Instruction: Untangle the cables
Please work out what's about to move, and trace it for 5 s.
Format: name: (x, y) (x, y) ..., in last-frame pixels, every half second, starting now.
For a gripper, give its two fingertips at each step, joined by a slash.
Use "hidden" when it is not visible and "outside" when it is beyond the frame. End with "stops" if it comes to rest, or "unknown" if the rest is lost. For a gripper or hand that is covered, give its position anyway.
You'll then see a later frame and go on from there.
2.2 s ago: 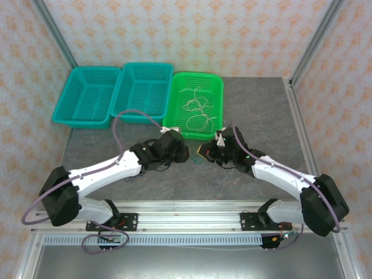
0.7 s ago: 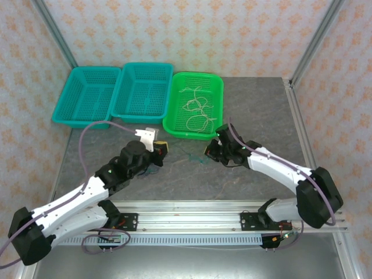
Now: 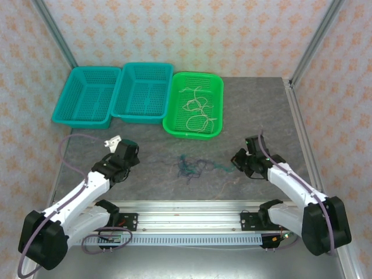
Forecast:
thin purple cable: (139, 163) (139, 167) (139, 170) (138, 173) (138, 173) (138, 173) (138, 172) (134, 150) (123, 97) (124, 69) (135, 74)
thin purple cable: (191, 169) (205, 167) (219, 165) (228, 164) (215, 167) (202, 170) stops
thin purple cable: (199, 167) (210, 165) (221, 163) (229, 161) (225, 164) (221, 166) stops
green cable: (186, 167) (202, 164) (217, 161) (226, 161) (207, 172) (189, 183) stops
green cable: (224, 167) (222, 156) (221, 144) (220, 135) hidden hidden hidden hidden hidden hidden hidden
robot's left gripper: (127, 155)/(127, 155) (107, 164)/(107, 164) (117, 163)/(128, 153) (139, 144)/(155, 139) (126, 164)/(144, 154) (133, 169)/(147, 161) (140, 165)/(140, 165) (135, 114)/(135, 114) (113, 27)/(113, 27) outside (125, 10)/(125, 10)
robot's right gripper: (234, 162)/(234, 162) (257, 158)/(257, 158) (249, 141)/(249, 141) (223, 123)/(223, 123) (186, 156)/(186, 156) (193, 153)/(207, 158) (199, 150)/(213, 155) (192, 149)/(204, 154) stops

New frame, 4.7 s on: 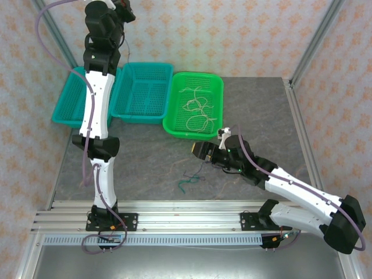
thin purple cable: (128, 64) (140, 81) (143, 88) (145, 95) stops
thin purple cable: (202, 170) (202, 170) (203, 169) (203, 169) (204, 168) (205, 168) (206, 167) (208, 164) (195, 151) (179, 153) (166, 154)
thin purple cable: (221, 166) (221, 166) (220, 164) (219, 163) (219, 163) (220, 163) (220, 164) (221, 164) (235, 164) (227, 167) (216, 169)
green cable: hidden hidden hidden (219, 157) (221, 156) (223, 156) (222, 156) (221, 156) (232, 158) (226, 159) (217, 162)
robot's left gripper: outside (133, 32)/(133, 32) (130, 63)/(143, 57) (150, 106)/(163, 104) (195, 163)/(206, 168) (200, 164)/(209, 172) (206, 164)/(206, 164) (206, 159)/(206, 159) (162, 131)/(162, 131) (121, 135)/(121, 135) (107, 132)/(107, 132)
robot's right gripper: (194, 147)/(206, 151) (194, 149)/(207, 153) (197, 148)/(210, 152) (224, 150)/(238, 159) (220, 160)/(233, 167) (219, 161)/(231, 168) (218, 162)/(229, 169) (232, 164)/(233, 164) (249, 167)/(249, 167) (255, 169)/(255, 169) (249, 158)/(254, 163)

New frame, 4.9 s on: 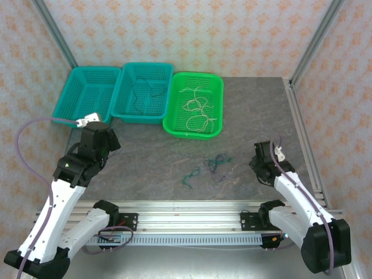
thin purple cable: (166, 153) (163, 155) (163, 155) (171, 151) (171, 159) (171, 162) (170, 160) (169, 157) (169, 157) (171, 159) (172, 161)
thin purple cable: (216, 169) (216, 170) (216, 173) (250, 161) (241, 151) (236, 144) (235, 141) (234, 137) (234, 139) (234, 143) (235, 147)
green cable: (219, 162) (210, 164) (212, 167) (249, 158) (241, 142) (236, 132) (235, 131) (235, 131) (234, 132) (231, 134) (229, 136)
robot's left gripper: (107, 133)/(107, 133) (112, 137)/(112, 137) (104, 138)/(104, 138) (76, 144)/(76, 144) (118, 161)/(121, 159) (155, 139)/(169, 143) (206, 139)/(222, 153) (196, 129)/(196, 129) (141, 123)/(141, 123) (159, 127)/(167, 128) (205, 137)/(217, 153)
robot's right gripper: (256, 163)/(259, 167) (213, 155)/(226, 163) (217, 161)/(220, 162) (259, 155)/(259, 155) (247, 143)/(247, 143) (235, 123)/(235, 123) (231, 117)/(231, 117) (237, 122)/(237, 122) (252, 143)/(252, 143) (248, 148)/(248, 148) (233, 131)/(233, 131)

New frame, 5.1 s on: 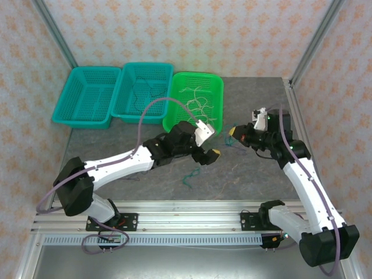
thin purple cable: (172, 162) (171, 160) (164, 160) (154, 131) (145, 102) (148, 105) (152, 103) (151, 116) stops
thin purple cable: (235, 148) (236, 149) (242, 170) (239, 169) (237, 167) (236, 169) (235, 171) (235, 169) stops
green cable: (229, 137) (232, 137) (243, 163) (242, 163) (242, 163) (241, 164) (239, 166) (240, 164) (239, 166) stops
robot's left gripper: (206, 136)/(218, 152) (214, 134)/(214, 134) (197, 131)/(197, 131) (174, 122)/(174, 122) (112, 10)/(113, 10) (135, 69)/(146, 66) (133, 72)/(145, 64) (147, 106)/(156, 94) (147, 101)/(155, 84) (131, 99)/(144, 82) (120, 107)/(137, 92)
robot's right gripper: (232, 132)/(232, 132) (237, 135)/(237, 135) (256, 156)/(256, 156) (256, 157)/(256, 157) (251, 156)/(251, 156) (250, 158)/(250, 158) (249, 157)/(249, 157) (249, 156)/(249, 156) (249, 155)/(249, 155) (246, 145)/(259, 158) (166, 134)/(182, 134)

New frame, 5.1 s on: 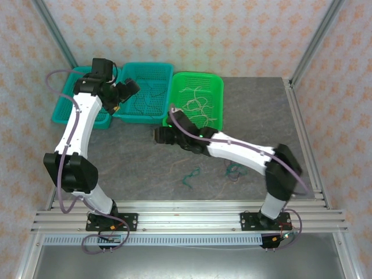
thin purple cable: (151, 119) (150, 117) (149, 115) (148, 110) (145, 100) (146, 101) (146, 101) (146, 103) (146, 97) (147, 97) (149, 102)
robot's left gripper: (119, 107)/(136, 92) (119, 108)/(136, 94) (119, 110)/(135, 96) (117, 110)/(134, 96) (108, 104)/(126, 89) (109, 90)/(126, 77) (116, 97)/(130, 80) (125, 93)/(135, 74) (124, 92)/(131, 71) (110, 99)/(122, 81) (118, 116)/(137, 106)
robot's right gripper: (158, 133)/(173, 132) (147, 126)/(158, 127) (149, 125)/(150, 125) (143, 103)/(143, 103) (148, 77)/(148, 77) (146, 84)/(160, 85) (134, 79)/(147, 74) (126, 91)/(139, 82) (133, 74)/(133, 74) (150, 83)/(153, 83) (155, 77)/(171, 76)

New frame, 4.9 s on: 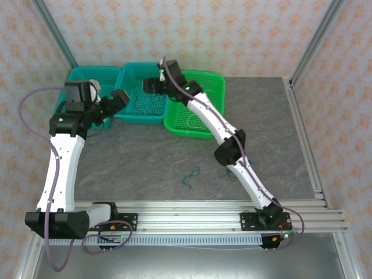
thin purple cable: (233, 167) (233, 167) (233, 167) (233, 167) (233, 167) (232, 168) (225, 162) (209, 147) (153, 106) (145, 99) (146, 100)
green cable: (237, 169) (237, 169) (237, 169) (237, 169) (237, 169) (235, 170) (239, 167) (252, 161) (239, 153) (228, 147) (211, 141)
robot's left gripper: (108, 111)/(125, 98) (154, 152)/(174, 151) (196, 159)/(215, 164) (221, 156)/(237, 159) (225, 157)/(234, 158) (227, 159)/(227, 159) (229, 151)/(229, 151) (205, 128)/(205, 128) (132, 81)/(132, 81) (130, 82)/(143, 76) (160, 111)/(172, 104)
robot's right gripper: (146, 85)/(160, 85) (212, 89)/(234, 85) (244, 156)/(264, 162) (249, 166)/(265, 178) (248, 166)/(262, 179) (246, 165)/(256, 179) (246, 171)/(246, 171) (261, 172)/(261, 172) (247, 163)/(247, 163) (236, 154)/(236, 154) (220, 148)/(220, 148)

